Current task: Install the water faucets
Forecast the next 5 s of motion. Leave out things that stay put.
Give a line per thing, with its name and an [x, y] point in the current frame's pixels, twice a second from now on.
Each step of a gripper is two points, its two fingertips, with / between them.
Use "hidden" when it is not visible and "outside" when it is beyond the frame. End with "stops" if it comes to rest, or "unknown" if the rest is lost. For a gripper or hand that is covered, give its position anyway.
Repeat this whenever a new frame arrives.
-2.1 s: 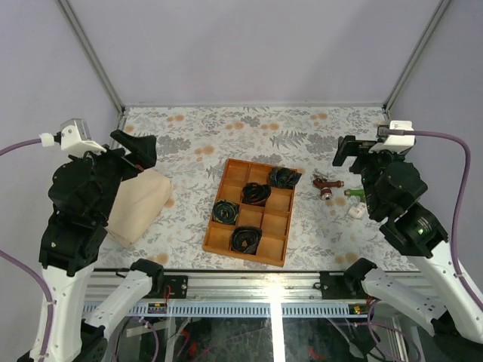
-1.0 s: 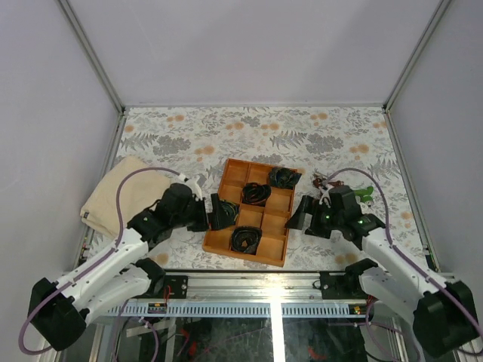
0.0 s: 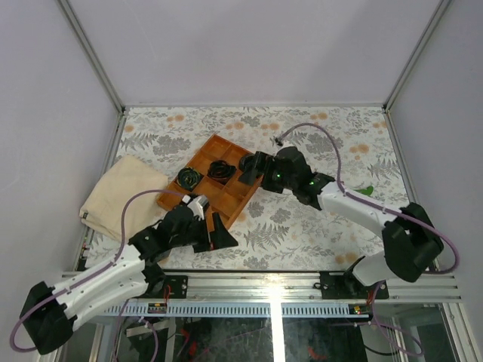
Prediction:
wooden compartment tray with dark coils: [214, 182] [215, 179] [221, 164] [227, 144] [226, 142] stops
small silver metal fitting: hidden hidden hidden [319, 176] [319, 176] [319, 176] [315, 177] [308, 181] [288, 202] [267, 222] [254, 236]
robot's left gripper: [221, 248]/[238, 244] [211, 236]/[233, 233] [226, 208]/[249, 205] [221, 179]/[242, 172] [221, 186]/[241, 179] [212, 185]/[233, 180] [205, 189]/[226, 185] [197, 190]/[219, 185] [183, 194]/[205, 187] [181, 202]/[201, 192] [194, 207]/[214, 198]
robot's right gripper: [240, 179]/[260, 184] [280, 190]/[303, 197] [300, 194]/[326, 201] [328, 189]/[353, 201] [321, 184]/[343, 192] [318, 180]/[338, 185] [314, 173]/[331, 177] [299, 179]/[313, 179] [265, 217]/[276, 209] [255, 244]/[265, 229] [263, 241]/[278, 226]

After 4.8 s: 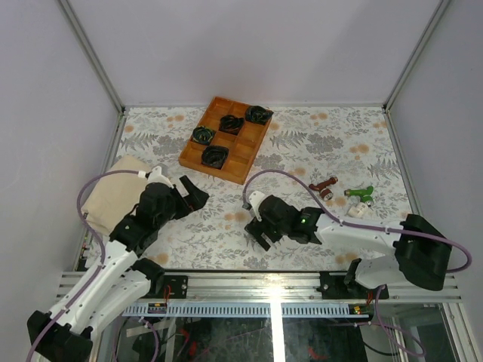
small silver metal fitting: [254, 236] [254, 237] [255, 238] [256, 238] [256, 238] [256, 238] [257, 236] [258, 233] stops
robot's left gripper: [188, 204]/[208, 195] [201, 204]/[220, 197] [191, 190]/[209, 183] [192, 192]/[211, 185] [195, 193]/[213, 187] [194, 194]/[213, 189] [198, 198]/[217, 193] [233, 217]/[246, 214] [252, 228]/[260, 226] [261, 231]/[265, 230] [262, 232]/[266, 231]
robot's right gripper: [259, 240]/[273, 222] [260, 242]/[275, 232] [260, 240]/[276, 230] [260, 239]/[276, 229] [261, 240]/[275, 232] [260, 242]/[270, 235] [259, 238]/[265, 233] [258, 237]/[262, 230] stops

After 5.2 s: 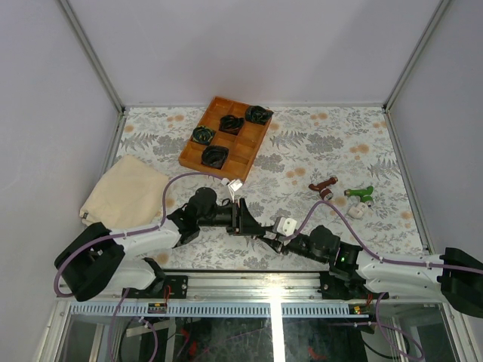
small silver metal fitting: [257, 231] [257, 231] [257, 231] [257, 232] [256, 232] [256, 232] [256, 232] [251, 225] [242, 217] [231, 215] [219, 212]
robot's left gripper: [262, 232]/[266, 231] [262, 233]/[266, 232] [263, 232]/[268, 231] [265, 231]/[267, 231] [264, 230]/[267, 229] [264, 230]/[267, 230] [264, 231]/[267, 230] [259, 224]/[261, 223] [249, 216]/[251, 215] [235, 212]/[237, 212] [223, 208]/[226, 208]
robot's right gripper: [258, 236]/[261, 228] [258, 236]/[261, 228] [258, 235]/[262, 227] [259, 235]/[262, 227] [259, 235]/[262, 228] [259, 235]/[262, 228] [259, 235]/[262, 227] [260, 235]/[270, 218] [294, 195]/[321, 190] [315, 190]/[340, 196] [317, 179]/[337, 187]

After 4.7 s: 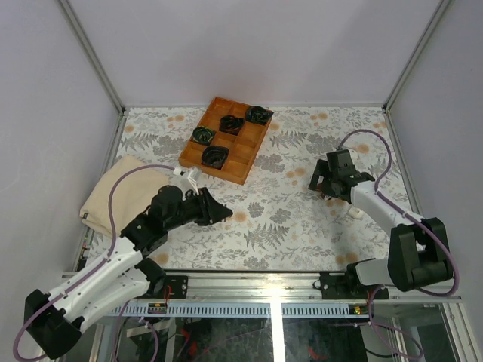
brown faucet: [325, 187] [323, 188] [314, 192] [277, 228] [275, 236] [266, 238] [262, 249] stops
small silver metal fitting: [225, 214] [216, 211] [213, 212] [212, 212] [204, 215] [204, 221] [205, 226] [213, 229] [220, 233] [226, 237] [230, 240]
robot's left gripper: [229, 212]/[232, 212] [219, 209]/[222, 209] [216, 210]/[220, 210] [216, 209]/[219, 209] [208, 212]/[211, 212] [209, 219]/[212, 218] [208, 223]/[211, 222] [218, 228]/[220, 228] [226, 233]/[228, 233] [232, 237]/[234, 237] [237, 238]/[239, 237]
robot's right gripper: [314, 187]/[338, 194] [317, 178]/[335, 186] [309, 188]/[319, 190] [268, 227]/[277, 220] [265, 234]/[280, 223] [256, 230]/[261, 227] [254, 257]/[256, 248] [256, 251]/[270, 236] [263, 251]/[280, 248] [264, 249]/[277, 251] [266, 250]/[277, 253]

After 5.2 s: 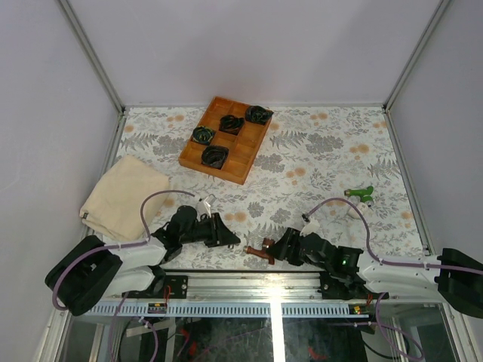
robot's right gripper: [267, 251]/[277, 254] [262, 251]/[271, 254] [261, 250]/[268, 254] [263, 248]/[270, 252] [262, 249]/[271, 254] [254, 247]/[261, 252] [255, 246]/[264, 252] [252, 247]/[261, 252] [248, 247]/[254, 251] [245, 248]/[252, 251] [260, 241]/[275, 247]

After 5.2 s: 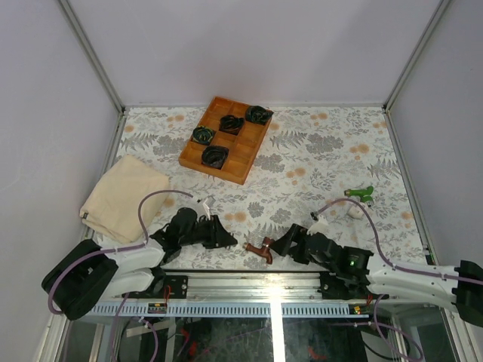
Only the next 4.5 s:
brown faucet: [260, 250] [260, 250] [260, 249] [261, 246] [261, 244] [265, 240] [274, 227] [280, 209] [278, 208] [266, 222]
small silver metal fitting: [230, 241] [236, 239] [238, 237] [239, 237] [239, 238] [239, 234] [234, 223] [225, 211] stops
robot's left gripper: [235, 241]/[238, 241] [241, 239]/[244, 239] [245, 238]/[247, 238] [244, 238]/[246, 238] [244, 238]/[247, 238] [245, 236]/[247, 236] [241, 225]/[242, 225] [231, 206]/[231, 206] [232, 206]/[232, 206] [236, 208]/[236, 208]
robot's right gripper: [271, 246]/[286, 251] [260, 249]/[272, 254] [256, 248]/[265, 252] [256, 245]/[263, 248] [255, 243]/[261, 246] [259, 244]/[264, 245] [271, 232]/[276, 231] [285, 192]/[290, 189] [273, 212]/[276, 207] [261, 227]/[264, 221]

